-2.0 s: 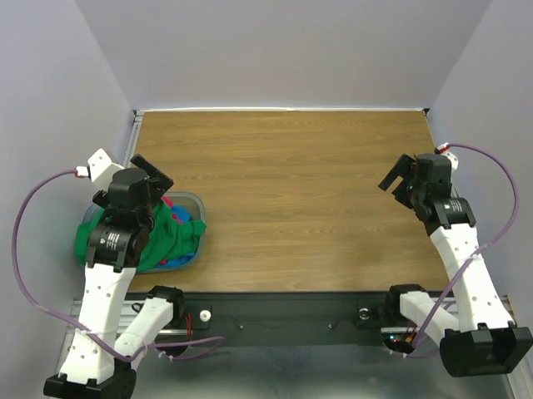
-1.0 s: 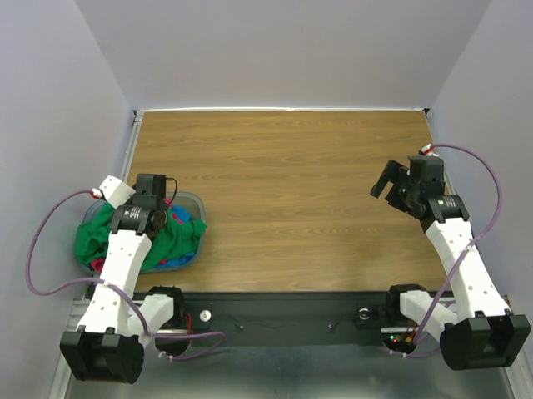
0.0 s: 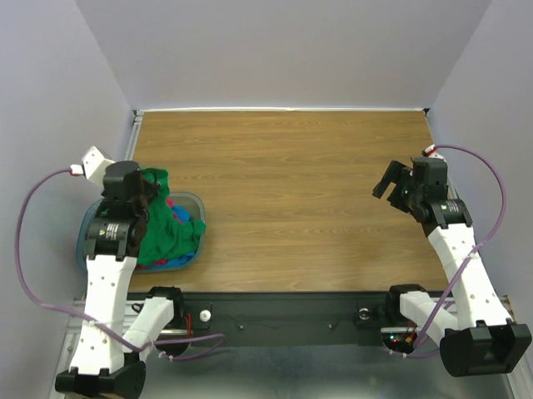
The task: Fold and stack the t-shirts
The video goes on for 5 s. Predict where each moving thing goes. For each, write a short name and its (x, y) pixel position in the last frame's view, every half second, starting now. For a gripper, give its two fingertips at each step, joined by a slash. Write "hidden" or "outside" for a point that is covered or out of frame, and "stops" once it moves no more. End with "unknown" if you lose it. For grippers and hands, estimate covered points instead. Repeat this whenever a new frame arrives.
green t-shirt: (155, 224) (175, 166) (289, 139) (316, 161) (285, 190) stops
robot's left gripper: (147, 181)/(147, 181) (181, 84)/(181, 84) (332, 49)/(332, 49) (235, 128)/(252, 118) (224, 183)/(247, 170) (249, 220)/(272, 211) (276, 231)/(299, 227) (278, 233)/(295, 231) (287, 234)/(287, 234) (274, 238)/(274, 238) (272, 240)/(272, 240)
robot's right gripper: (376, 188)/(403, 202) (379, 182)/(405, 195) (391, 177)/(418, 193) (401, 179)/(429, 197) (370, 199)/(395, 214) (356, 207)/(378, 221) (354, 207)/(376, 221) (356, 209)/(378, 223) (359, 212)/(379, 224) (348, 212)/(365, 220) (356, 210)/(356, 210)

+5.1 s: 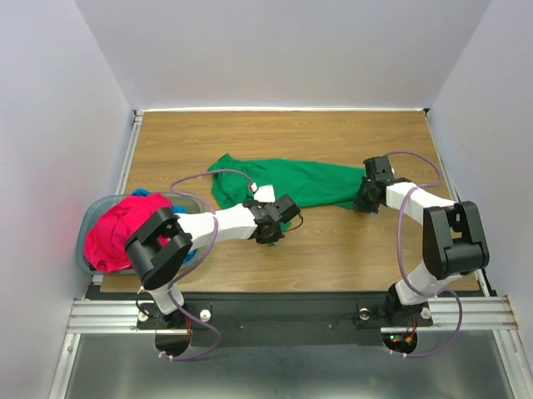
green t-shirt: (284, 189) (293, 191) (302, 202) (299, 209) (299, 209) (299, 209) (299, 209) (298, 200) (296, 155) (298, 165) (302, 138)
robot's left gripper: (270, 237)/(270, 237) (240, 176)/(240, 176) (200, 159)/(200, 159) (228, 187)/(228, 187) (228, 192)/(228, 192) (228, 195)/(228, 195) (227, 196)/(227, 196) (225, 185)/(225, 185) (178, 103)/(178, 103) (133, 82)/(133, 82) (223, 45)/(223, 45)
robot's right gripper: (356, 208)/(356, 208) (389, 150)/(389, 150) (401, 142)/(401, 142) (355, 159)/(380, 168) (354, 228)/(378, 243) (351, 242)/(368, 254) (354, 238)/(361, 243) (364, 206)/(364, 206) (422, 110)/(422, 110) (466, 84)/(466, 84) (391, 68)/(391, 68)

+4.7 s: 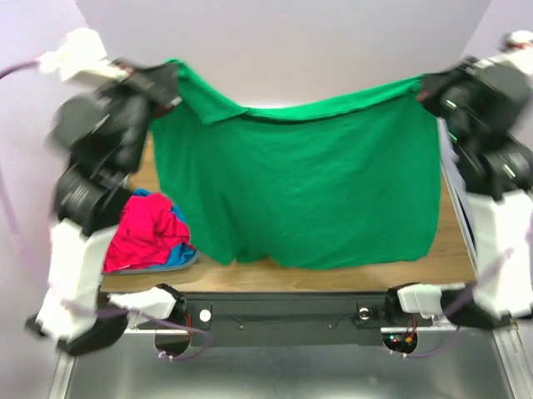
green t-shirt: (297, 179) (305, 112) (298, 114) (304, 169) (308, 195) (308, 190) (307, 183) stops
robot's left gripper: (178, 63)/(178, 63) (225, 39)/(225, 39) (210, 86)/(210, 86) (234, 214)/(234, 214) (238, 229)/(238, 229) (244, 202)/(244, 202) (246, 183)/(246, 183) (245, 175)/(245, 175) (237, 169)/(258, 162) (240, 181)/(264, 173) (251, 196)/(274, 188)
robot's right gripper: (426, 74)/(426, 74) (401, 43)/(401, 43) (409, 86)/(409, 86) (379, 220)/(379, 220) (378, 230)/(378, 230) (386, 221)/(386, 221) (392, 214)/(392, 214) (394, 213)/(394, 213) (386, 199)/(405, 215) (361, 196)/(384, 211) (348, 209)/(370, 223)

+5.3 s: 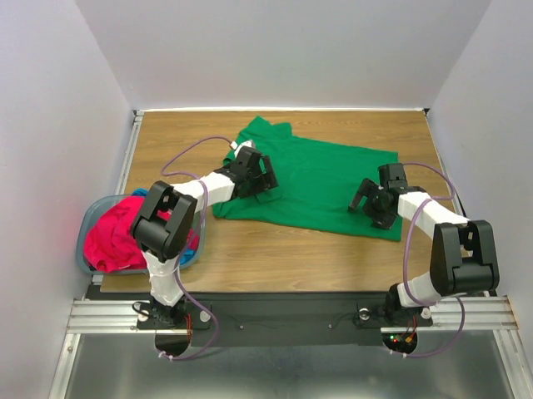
green t-shirt: (307, 182) (307, 182) (307, 182) (307, 182) (308, 182) (308, 182) (308, 182) (308, 182) (310, 198) (310, 204) (310, 204)
robot's left gripper: (255, 191)/(278, 183) (273, 169)/(294, 161) (259, 172)/(282, 164) (254, 197)/(277, 188) (265, 187)/(287, 179) (283, 168)/(304, 159) (268, 157)/(292, 150) (240, 213)/(262, 203) (239, 234)/(260, 222) (234, 199)/(259, 186) (239, 118)/(264, 111)
robot's right gripper: (349, 210)/(371, 224) (350, 210)/(372, 224) (351, 212)/(374, 225) (351, 212)/(374, 225) (352, 212)/(375, 225) (352, 212)/(375, 225) (353, 212)/(377, 224) (354, 218)/(377, 231) (358, 231)/(380, 248) (364, 197)/(388, 212) (368, 173)/(392, 186)

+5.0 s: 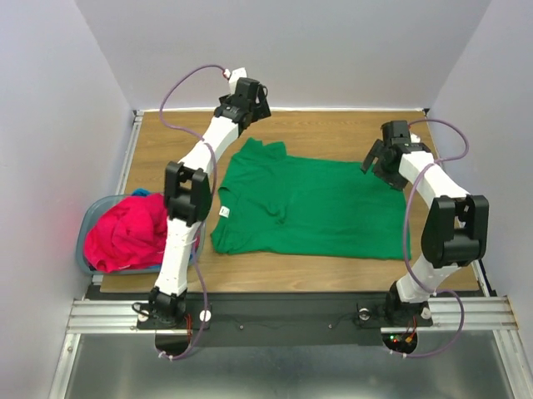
green t-shirt: (310, 204) (310, 204) (310, 204) (310, 204) (310, 204) (310, 204) (310, 204) (310, 204) (310, 211) (309, 220) (309, 222)
robot's left gripper: (239, 118)/(264, 111) (243, 132)/(263, 128) (251, 138)/(255, 138) (253, 140)/(253, 140) (254, 134)/(254, 134) (255, 138)/(255, 138) (254, 135)/(254, 135) (252, 139)/(252, 139) (244, 157)/(244, 157) (234, 178)/(234, 178) (228, 205)/(235, 204)
robot's right gripper: (368, 173)/(392, 186) (369, 180)/(393, 192) (370, 180)/(394, 192) (377, 162)/(401, 175) (379, 152)/(401, 163) (384, 158)/(397, 164) (392, 163)/(392, 163) (398, 167)/(398, 167) (399, 181)/(399, 181) (404, 187)/(404, 187) (402, 205)/(405, 206)

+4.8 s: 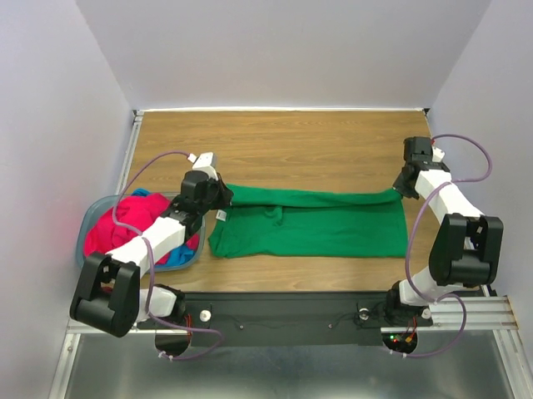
green t-shirt: (309, 222) (309, 222) (309, 223) (308, 221) (302, 213) (293, 212) (290, 209) stops
robot's left gripper: (231, 193)/(231, 193) (219, 209)/(242, 202) (240, 195)/(264, 189) (252, 208)/(276, 204) (272, 163)/(296, 159) (290, 155)/(312, 148) (294, 148)/(313, 139) (297, 143)/(317, 136) (276, 193)/(301, 192) (253, 277)/(276, 271) (267, 281)/(268, 281)
robot's right gripper: (405, 194)/(405, 194) (393, 198)/(418, 214) (368, 187)/(391, 201) (354, 198)/(376, 210) (332, 227)/(354, 239) (287, 280)/(309, 283) (279, 281)/(302, 280) (290, 261)/(315, 263) (311, 254)/(335, 259) (322, 275)/(344, 281) (326, 280)/(336, 283)

